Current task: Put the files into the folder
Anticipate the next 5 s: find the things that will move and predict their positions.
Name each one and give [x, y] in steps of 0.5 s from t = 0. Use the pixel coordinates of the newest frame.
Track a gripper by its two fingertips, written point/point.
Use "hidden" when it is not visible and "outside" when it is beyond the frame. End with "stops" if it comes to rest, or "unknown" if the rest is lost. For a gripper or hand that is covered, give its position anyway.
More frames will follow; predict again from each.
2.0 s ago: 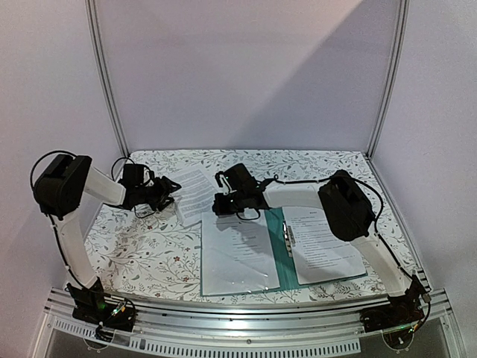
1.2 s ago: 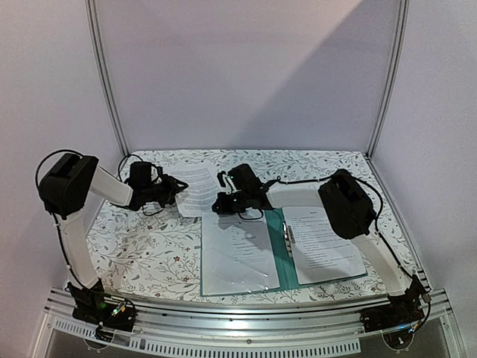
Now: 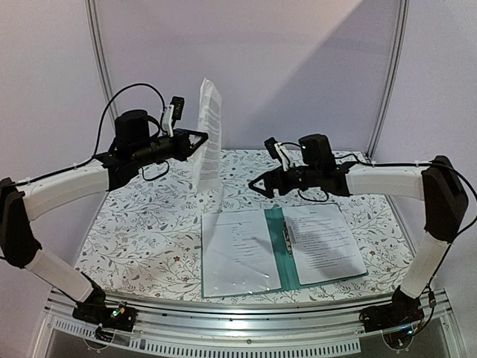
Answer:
printed paper sheet: [209, 136] [236, 141] [245, 150] [248, 160] [249, 165] [253, 174] [287, 226] [304, 240] [312, 239] [318, 238] [322, 236]
robot's left gripper: [207, 137]/[207, 137] [217, 146]/[217, 146] [217, 161]/[217, 161] [216, 159]/[216, 159] [219, 163]/[219, 164] [212, 162]/[224, 163] [220, 182]/[233, 181] [215, 191]/[228, 190] stops
robot's right gripper: [250, 185]/[266, 178] [277, 194]/[288, 179] [271, 174]/[273, 167] [273, 171]/[273, 171] [271, 175]/[271, 175] [281, 170]/[281, 170] [304, 220]/[305, 220] [322, 227]/[322, 227] [331, 225]/[331, 225] [337, 225]/[337, 225] [340, 223]/[341, 223]

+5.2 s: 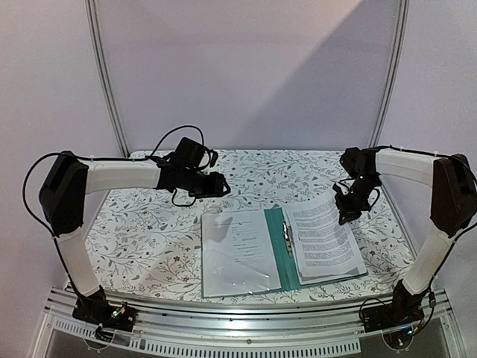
robot's left gripper: [217, 192]/[229, 191] [217, 192]/[230, 191] [217, 192]/[230, 191] [217, 192]/[230, 191] [217, 192]/[230, 191] [218, 192]/[230, 191] [218, 192]/[230, 191] [218, 192]/[230, 191] [218, 192]/[230, 191] [229, 194]/[242, 196] [223, 169]/[250, 178]
robot's right gripper: [341, 223]/[341, 223] [343, 223]/[343, 223] [343, 223]/[343, 223] [340, 223]/[340, 223] [338, 224]/[338, 224] [337, 224]/[338, 224] [338, 224]/[340, 224] [334, 223]/[346, 221] [330, 224]/[355, 219] [336, 204]/[362, 198] [352, 200]/[380, 201]

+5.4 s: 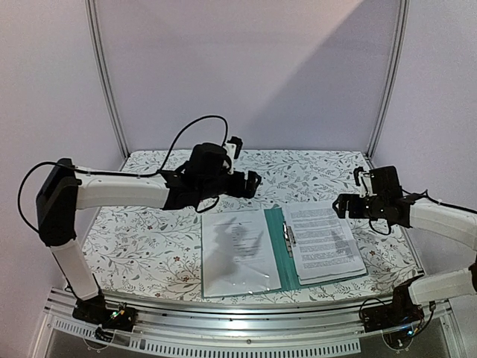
robot's left gripper: [234, 174]/[260, 179] [272, 204]/[291, 206] [278, 219]/[294, 218] [280, 222]/[296, 219] [283, 224]/[297, 221] [289, 221]/[300, 216] [290, 222]/[300, 217] [295, 229]/[305, 226] [285, 205]/[302, 207] [269, 206]/[281, 207] [273, 221]/[282, 221]
robot's right gripper: [334, 205]/[358, 206] [325, 214]/[340, 215] [322, 222]/[332, 224] [321, 226]/[329, 227] [321, 227]/[329, 228] [321, 227]/[329, 228] [321, 228]/[329, 229] [321, 228]/[330, 229] [320, 229]/[329, 230] [309, 230]/[319, 230] [309, 232]/[319, 233]

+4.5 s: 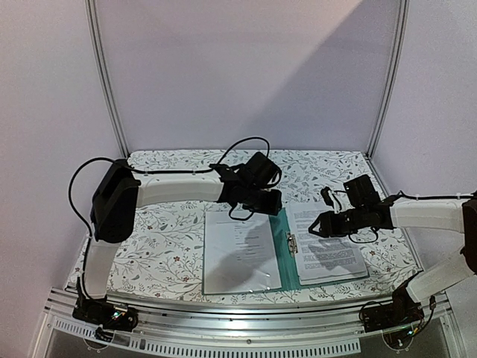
robot's left gripper: [269, 206]/[281, 208] [273, 222]/[283, 222] [278, 229]/[286, 228] [282, 231]/[288, 230] [285, 231]/[290, 230] [286, 230]/[287, 230] [283, 230]/[283, 230] [278, 228]/[278, 228] stops
robot's right gripper: [309, 230]/[319, 230] [308, 233]/[318, 233] [307, 234]/[318, 234] [307, 236]/[317, 236] [307, 236]/[317, 236] [307, 236]/[317, 236] [299, 234]/[309, 236] [283, 234]/[290, 237] [281, 236]/[287, 239] stops

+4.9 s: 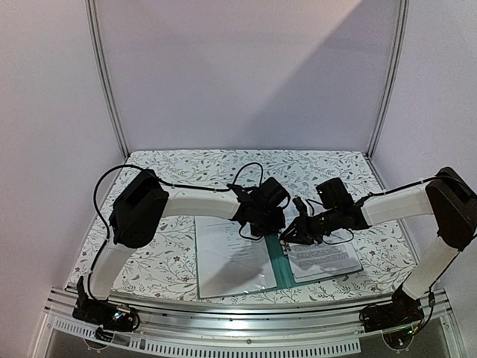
robot's left gripper: [277, 229]/[277, 229] [277, 229]/[277, 229] [277, 229]/[277, 229] [277, 229]/[277, 229] [277, 229]/[277, 229] [277, 229]/[277, 229] [277, 229]/[277, 229] [277, 228]/[277, 228] [269, 220]/[282, 218] [232, 182]/[253, 184] [182, 217]/[204, 218]
robot's right gripper: [281, 238]/[284, 240] [281, 241]/[283, 242] [283, 247]/[284, 247] [285, 249]/[286, 250] [286, 254]/[287, 255] [287, 257]/[288, 257] [283, 254]/[286, 256] [284, 249]/[290, 251] [296, 239]/[306, 241] [315, 246]/[327, 248] [297, 235]/[309, 233]

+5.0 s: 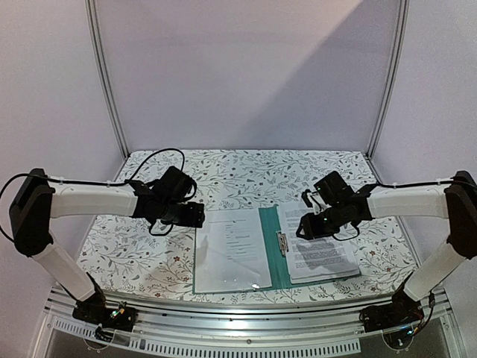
printed paper sheet: [316, 237] [316, 237] [316, 236] [315, 233] [321, 231] [325, 229] [328, 230] [332, 234] [328, 238] hidden hidden
teal folder with metal clip: [274, 247] [274, 247] [273, 246] [273, 244] [280, 241] [282, 238] [286, 236] [290, 237] [290, 234] [299, 234] [311, 237]
robot's left gripper: [182, 217]/[204, 218] [185, 235]/[205, 233] [186, 237]/[206, 235] [186, 238]/[205, 236] [185, 234]/[204, 230] [191, 236]/[209, 230] [208, 233]/[222, 226] [217, 231]/[223, 223] [232, 215]/[236, 207] [274, 188]/[287, 182] [337, 221]/[357, 226]
robot's right gripper: [297, 235]/[309, 233] [272, 238]/[281, 234] [276, 236]/[280, 234] [277, 233]/[280, 232] [285, 228]/[289, 227] [288, 223]/[291, 223] [291, 222]/[295, 221] [298, 229]/[301, 228] [287, 232]/[293, 232] [318, 192]/[332, 196] [360, 175]/[381, 179]

